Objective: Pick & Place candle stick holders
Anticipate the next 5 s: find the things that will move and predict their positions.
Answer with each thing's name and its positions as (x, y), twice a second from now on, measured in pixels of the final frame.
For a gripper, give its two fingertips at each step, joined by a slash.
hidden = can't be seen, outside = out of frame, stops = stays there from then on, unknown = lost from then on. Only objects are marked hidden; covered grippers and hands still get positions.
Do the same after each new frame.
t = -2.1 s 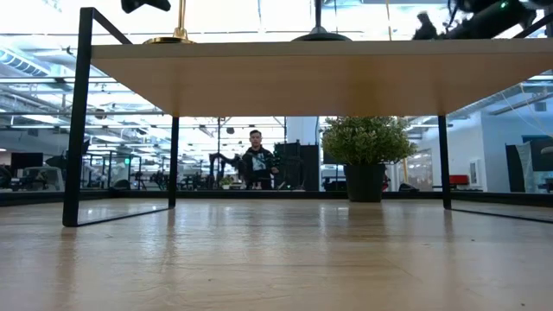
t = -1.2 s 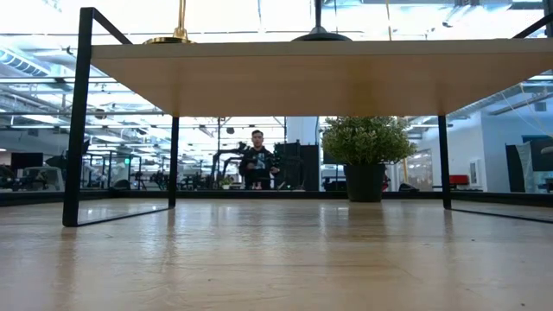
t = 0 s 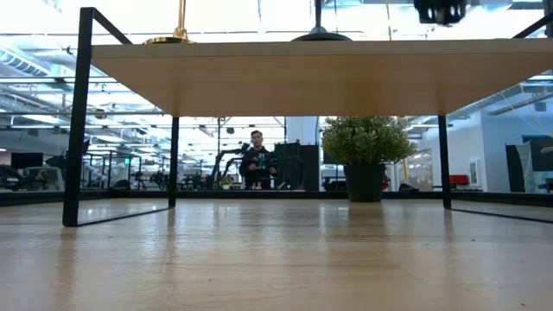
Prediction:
white speckled round holder: hidden (419, 21) (413, 36) hidden hidden hidden hidden hidden hidden hidden hidden
left gripper: outside (410, 8)/(430, 12) (406, 21)/(424, 31) (413, 42)/(435, 49) (413, 53)/(436, 58) (413, 62)/(439, 66) (413, 62)/(439, 66) (413, 62)/(439, 66) (411, 62)/(441, 66) (410, 58)/(440, 61) (406, 47)/(434, 50)

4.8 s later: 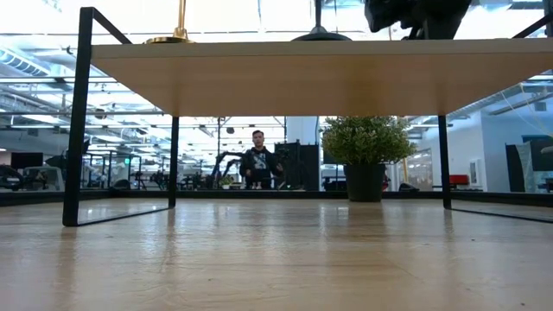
left gripper: (410, 54)/(439, 57) (400, 38)/(427, 40) (356, 33)/(391, 24) outside outside outside outside outside outside outside outside

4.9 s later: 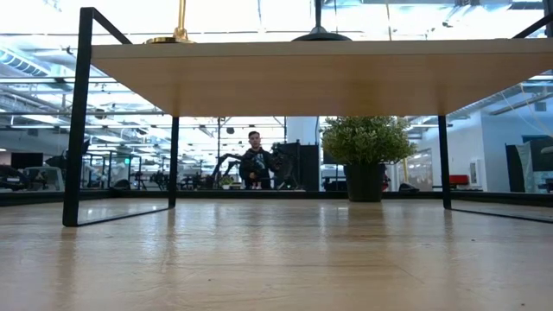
gold candlestick holder: hidden hidden hidden hidden hidden hidden hidden hidden hidden (468, 17) (455, 16)

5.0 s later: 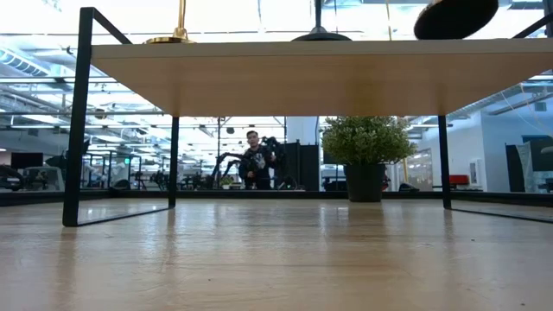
gold candlestick holder: (455, 16) (482, 19) (486, 22) (489, 25) (489, 27) stops
right gripper: outside outside outside (475, 0)/(494, 9) (476, 0)/(497, 10) (478, 0)/(501, 13) (478, 0)/(499, 11) (476, 0)/(496, 8) (476, 0)/(497, 8) (491, 0)/(510, 6) (502, 7)/(519, 10)

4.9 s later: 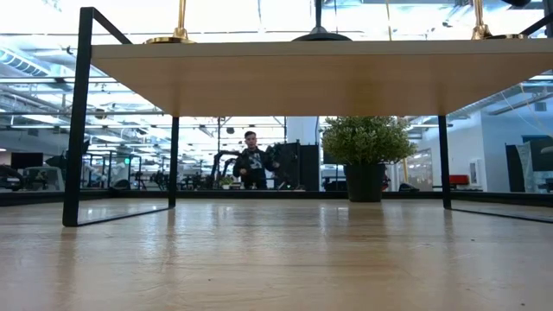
right gripper: (503, 0)/(520, 5) (499, 33)/(515, 28) (459, 35)/(513, 24) (442, 29)/(500, 23) (444, 23)/(500, 22) (451, 23)/(499, 23) (456, 20)/(494, 28) (443, 33)/(484, 34) (428, 19)/(449, 36) (424, 13)/(449, 33) (414, 21)/(450, 34)

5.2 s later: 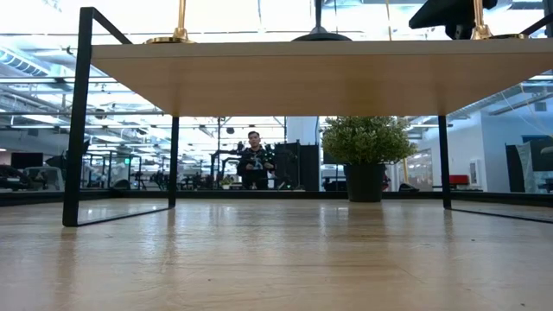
right gripper: (410, 25)/(450, 35) (408, 29)/(452, 35) (408, 30)/(453, 36) (409, 34)/(451, 38) (416, 35)/(452, 39) (424, 35)/(454, 40) (436, 29)/(458, 39) (449, 20)/(462, 39) (458, 13)/(463, 38) (461, 13)/(464, 38) (462, 12)/(465, 38)

